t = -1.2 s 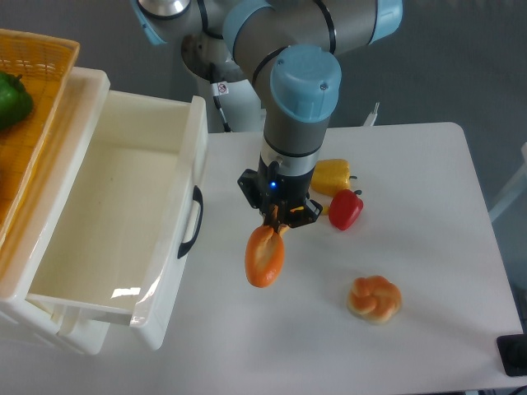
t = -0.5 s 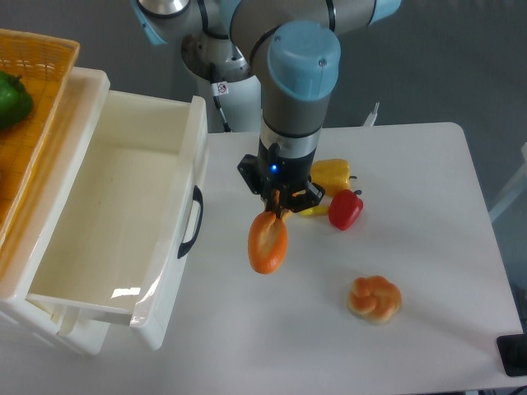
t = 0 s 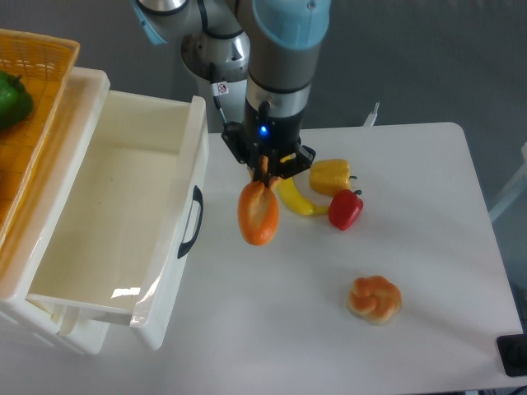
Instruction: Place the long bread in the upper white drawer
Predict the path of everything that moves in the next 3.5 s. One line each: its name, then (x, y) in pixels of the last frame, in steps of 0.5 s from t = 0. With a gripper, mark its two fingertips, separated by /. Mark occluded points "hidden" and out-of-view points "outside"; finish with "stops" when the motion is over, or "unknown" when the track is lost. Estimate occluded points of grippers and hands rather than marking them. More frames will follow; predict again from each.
long orange bread: (260, 206) (226, 180) (177, 173) (154, 190) (132, 206) (132, 225) (151, 244) (151, 244)
gripper: (265, 184)/(265, 184) (226, 159)/(226, 159) (181, 153)/(181, 153) (132, 180)/(132, 180) (127, 187)/(127, 187) (143, 205)/(113, 191) (149, 206)/(104, 185) (213, 211)/(156, 192)

